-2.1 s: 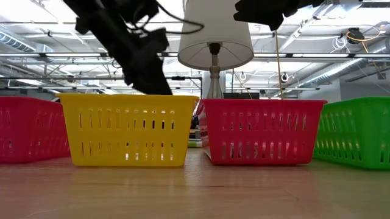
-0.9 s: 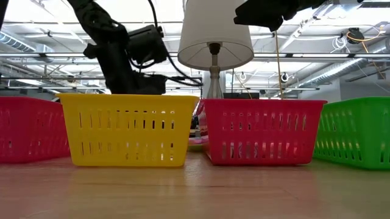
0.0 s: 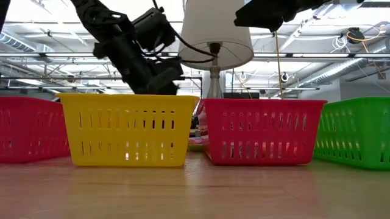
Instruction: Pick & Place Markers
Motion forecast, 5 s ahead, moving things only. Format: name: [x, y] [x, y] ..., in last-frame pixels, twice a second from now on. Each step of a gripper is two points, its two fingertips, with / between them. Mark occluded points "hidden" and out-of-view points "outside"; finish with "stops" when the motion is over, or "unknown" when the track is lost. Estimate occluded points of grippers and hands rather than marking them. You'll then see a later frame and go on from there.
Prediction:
light blue marker: hidden hidden hidden hidden hidden [162, 63] [166, 22] [172, 26] [170, 26] [172, 27] [182, 26]
yellow plastic basket: [128, 129] [116, 129] [111, 129] stops
robot's left gripper: [174, 128]/[183, 126] [180, 142]/[189, 147] [155, 144]/[161, 151] [147, 150]/[151, 154] [149, 144]/[150, 145] [166, 61]/[166, 61] [173, 23]/[172, 19] [178, 26]/[176, 22] [175, 18]/[173, 14] [174, 24]/[172, 20] [174, 23]/[172, 19]
robot's right gripper: [240, 17]/[239, 23] [238, 20]/[237, 26] [238, 21]/[238, 27] [238, 21]/[238, 27] [240, 25]/[239, 31] [240, 26]/[240, 32] [224, 32]/[226, 36] [204, 3]/[203, 13] [188, 0]/[189, 10] [174, 6]/[174, 15] [175, 15]/[175, 17]

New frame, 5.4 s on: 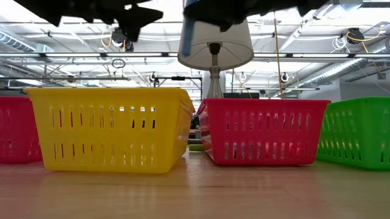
light blue marker: [190, 26] [235, 35] [256, 78] [262, 113] [263, 126] stops
green plastic basket: [360, 132] [360, 132] [360, 132] [360, 132] [360, 132] [360, 132] [357, 123] [357, 122] [359, 128] [359, 130] [360, 132]
robot's left gripper: [162, 14]/outside [148, 17]/[149, 7] [144, 21]/[148, 17] [144, 19]/[150, 15] [145, 25]/[150, 21] [151, 38]/[155, 36] [152, 42]/[157, 40] [151, 44]/[156, 42] [151, 45]/[156, 43] [151, 45]/[156, 43] [150, 48]/[156, 45]
robot's right gripper: [192, 15]/[192, 17] [232, 33]/[232, 38] [255, 80]/[257, 84] [240, 64]/[245, 78] [251, 84]/[250, 86] [273, 122]/[269, 121] [275, 140]/[269, 138] [275, 140]/[272, 139] [263, 128]/[261, 127] [228, 89]/[228, 90] [211, 62]/[210, 63]

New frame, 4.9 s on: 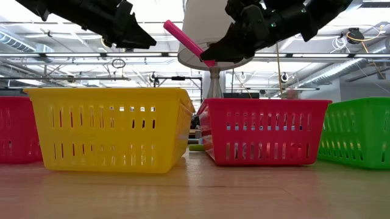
pink marker: [190, 44] [191, 42] [190, 31] [190, 22] [191, 18] [192, 18] [192, 18] [192, 18] [191, 19] [190, 21] [196, 27]
robot's left gripper: [150, 46]/[156, 43] [162, 54]/[166, 51] [174, 41]/[176, 28] [188, 22]/[186, 3] [190, 20]/[188, 3] [200, 15]/outside [199, 11]/outside [199, 9]/[198, 6] [199, 11]/[199, 8] [199, 17]/[199, 14] [208, 22]/[207, 17]
robot's right gripper: [208, 57]/[208, 58] [210, 61]/[210, 61] [205, 45]/[205, 46] [204, 36]/[203, 37] [203, 33]/[202, 34] [202, 30]/[202, 32] [202, 31]/[202, 32] [202, 30]/[202, 32] [203, 32]/[202, 35] [226, 35]/[226, 42] [234, 22]/[233, 29]

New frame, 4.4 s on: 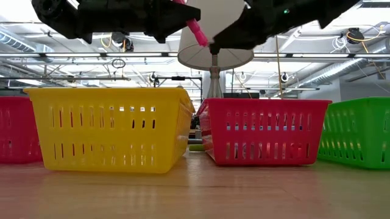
light blue marker: [263, 126] [263, 126] [263, 126] [266, 127] [267, 134] stops
pink marker: [190, 21] [188, 22] [230, 48] [236, 78] [276, 107] [285, 112] stops
robot's left gripper: [199, 16]/[199, 13] [199, 21]/[198, 16] [244, 55]/[242, 49] [241, 72]/[238, 60] [240, 75]/[236, 58] [223, 42]/[221, 25] [179, 16]/[178, 2] [170, 31]/[169, 19] [170, 33]/[170, 22] stops
robot's right gripper: [218, 39]/[218, 44] [235, 24]/[234, 31] [234, 20]/[233, 27] [233, 19]/[232, 26] [233, 19]/[232, 26] [238, 30]/[237, 36] [261, 107]/[256, 105] [266, 131]/[259, 130] [266, 127]/[258, 127] [276, 133]/[266, 134] [272, 143]/[262, 140]

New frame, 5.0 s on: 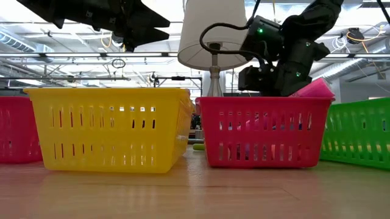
light blue marker: hidden hidden hidden [214, 81] [198, 41] [198, 21] [200, 16] [203, 12] [207, 5] stops
robot's left gripper: [169, 35]/[169, 24] [169, 36]/[169, 25] [169, 36]/[169, 25] [168, 37]/[169, 27] [177, 33]/[176, 25] [185, 12]/[183, 1] [210, 1]/outside [212, 7]/outside [212, 5]/outside [212, 4]/outside outside
robot's right gripper: [272, 143]/[262, 140] [264, 140]/[261, 139] [253, 125]/[252, 125] [236, 88]/[235, 88] [212, 52]/[212, 53] [208, 30]/[207, 31] [208, 29]/[207, 30] [209, 29]/[208, 31] [215, 16]/[213, 18] stops

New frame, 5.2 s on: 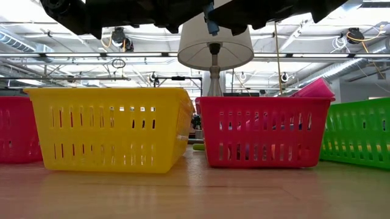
light blue marker: [266, 135] [266, 135] [266, 135] [255, 135] hidden hidden hidden hidden hidden hidden hidden
pink marker: [284, 111] [284, 111] [284, 111] [269, 114] [258, 119] [253, 125] [253, 125] [253, 125] [244, 128] stops
light blue marker: [208, 7] [197, 0] [228, 29] [255, 73] [264, 95] [261, 100] [261, 100] [261, 100] [233, 94] hidden hidden
red plastic basket: [264, 131] [264, 131] [264, 131] [252, 131] [246, 131] [245, 131] [245, 131] [245, 131] [239, 131] stops
robot's left gripper: outside outside [231, 30]/[228, 23] [250, 76]/[246, 61] [253, 79]/[245, 47] [242, 48]/[232, 17] outside outside outside outside [195, 1]/outside
robot's right gripper: [217, 24]/[215, 26] [228, 37]/[227, 39] [230, 28]/[229, 31] [230, 28]/[229, 32] [230, 28]/[229, 31] [235, 30]/[232, 34] [303, 42]/[298, 44] [311, 88]/[311, 88] [257, 86]/[257, 86] [229, 87]/[229, 87] [256, 74]/[256, 74]

